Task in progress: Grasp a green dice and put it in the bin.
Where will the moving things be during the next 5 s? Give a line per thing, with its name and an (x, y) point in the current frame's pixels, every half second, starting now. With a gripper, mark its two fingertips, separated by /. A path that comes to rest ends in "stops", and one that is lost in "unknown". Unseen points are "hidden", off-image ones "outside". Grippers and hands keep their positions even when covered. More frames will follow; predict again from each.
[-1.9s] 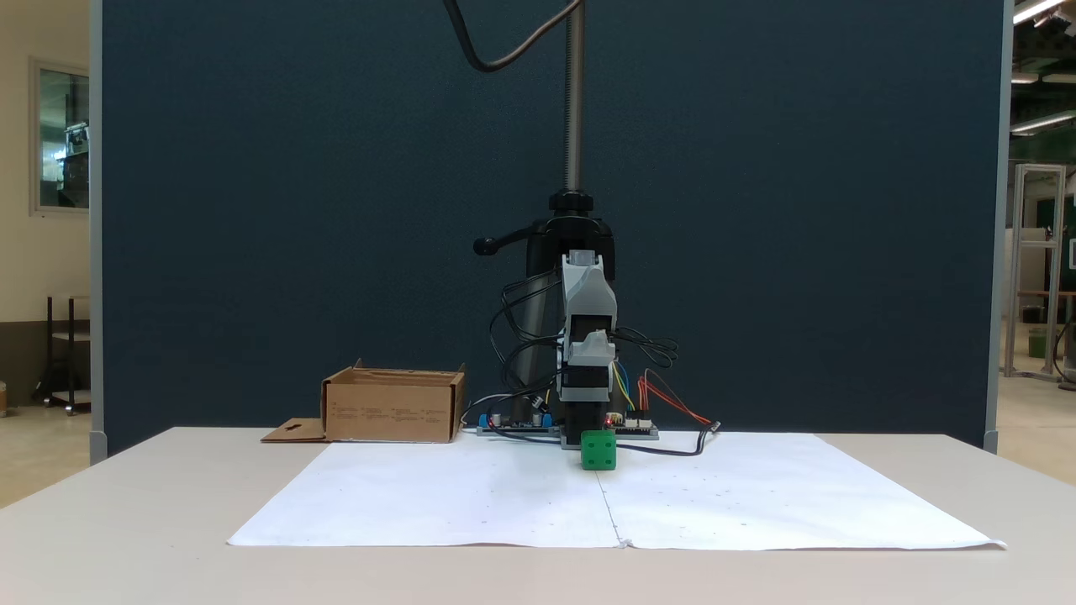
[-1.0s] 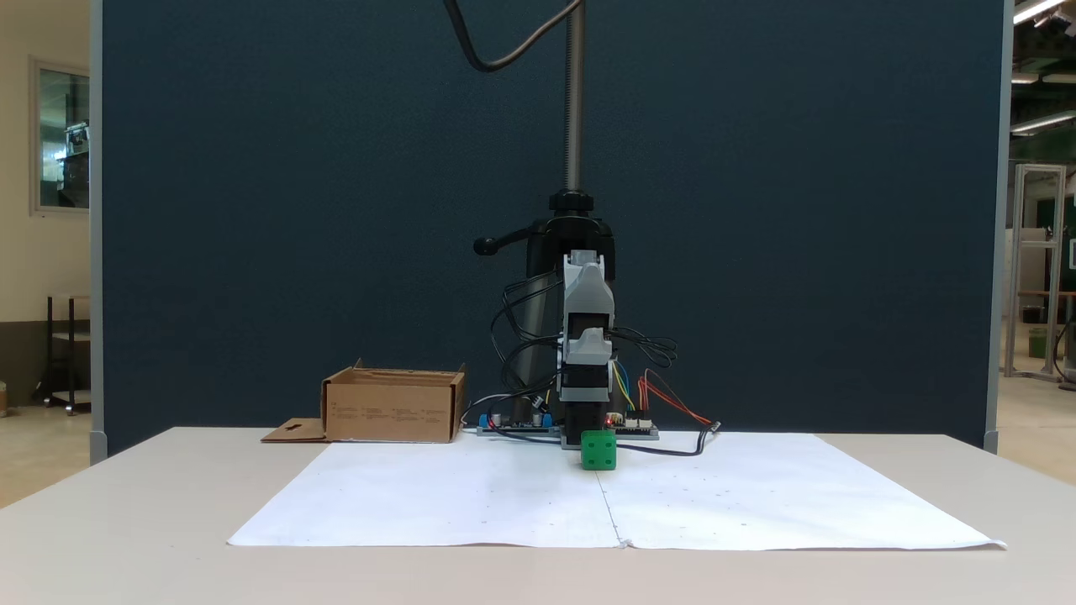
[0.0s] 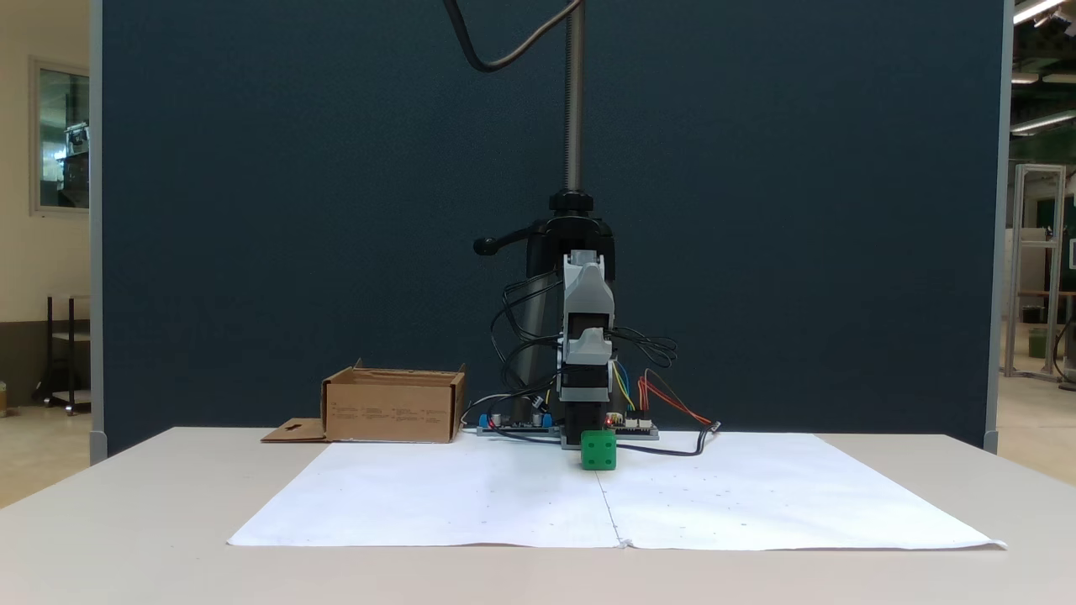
grey robot gripper: (590, 266)/(590, 329) (589, 274)/(589, 339) (585, 303)/(585, 378) (578, 291)/(578, 370) (582, 294)/(582, 346) (592, 321)/(590, 355) (598, 331)/(594, 358) (599, 346)/(594, 366) (594, 376)/(591, 381) (588, 405)/(588, 396) (588, 411)/(588, 402)

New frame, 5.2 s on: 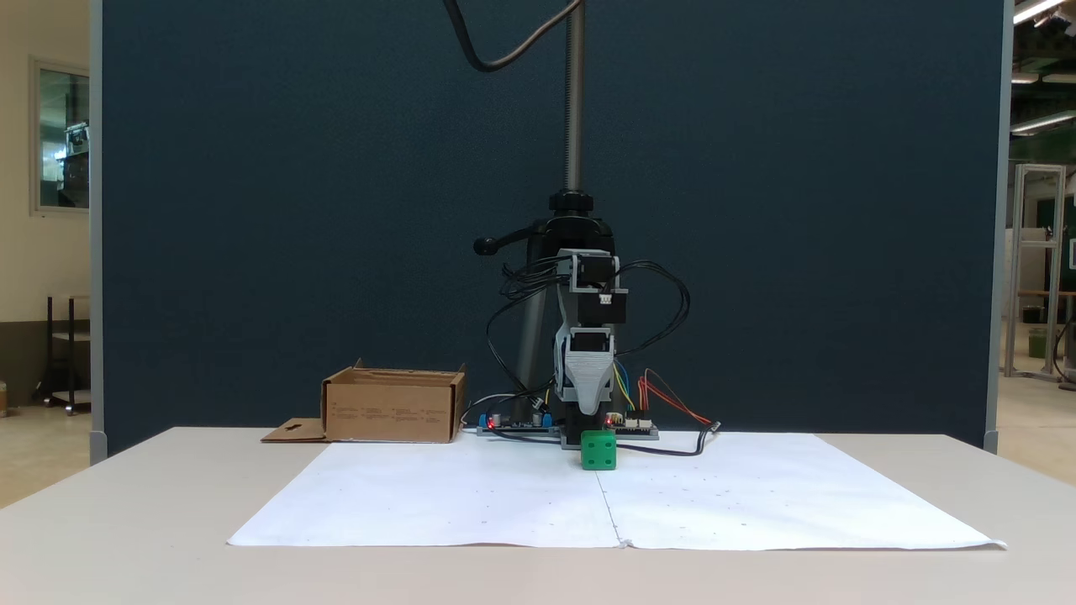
green dice: (599, 450) (599, 450) (599, 450) (599, 450) (599, 450) (599, 450) (599, 450) (599, 451) (586, 435) (524, 380) (419, 304)
grey robot gripper: (588, 413)/(588, 405) (589, 421)/(589, 412) (590, 429)/(590, 418) (591, 441)/(591, 429) (594, 451)/(594, 439) (595, 460)/(595, 448) (595, 468)/(595, 456) (597, 473)/(596, 461) (582, 454)/(585, 446) (510, 390)/(527, 394) (390, 306)/(429, 326)

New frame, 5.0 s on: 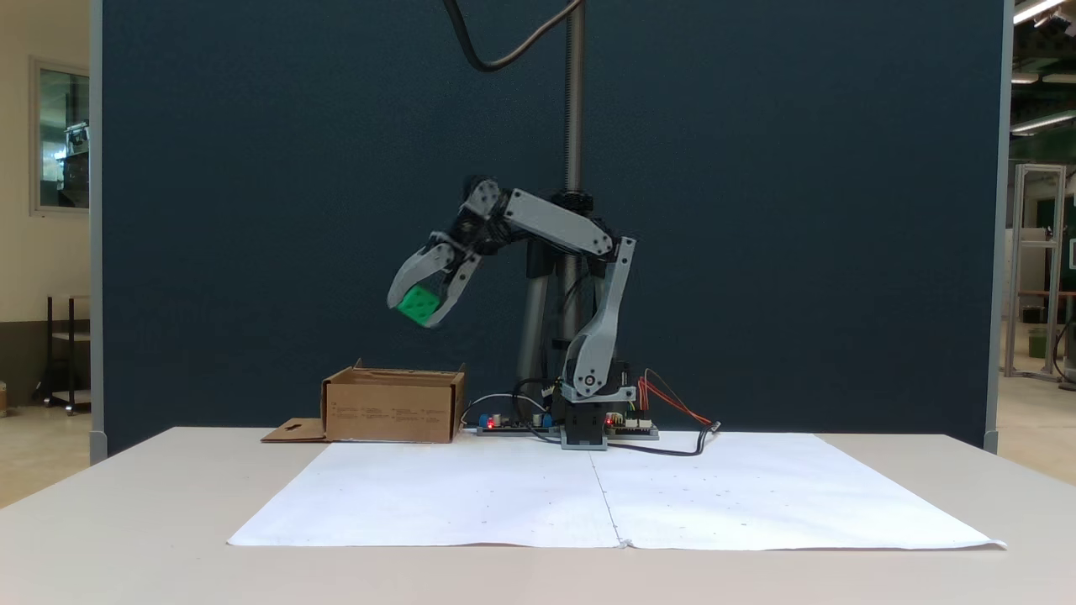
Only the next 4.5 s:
grey robot gripper: (390, 306)/(429, 326) (370, 343)/(419, 352) (364, 328)/(415, 348) (419, 246)/(452, 295) (588, 218)/(588, 258) (593, 276)/(591, 350) (590, 383)/(588, 448) (594, 387)/(592, 455) (592, 341)/(591, 413) (590, 308)/(590, 388)

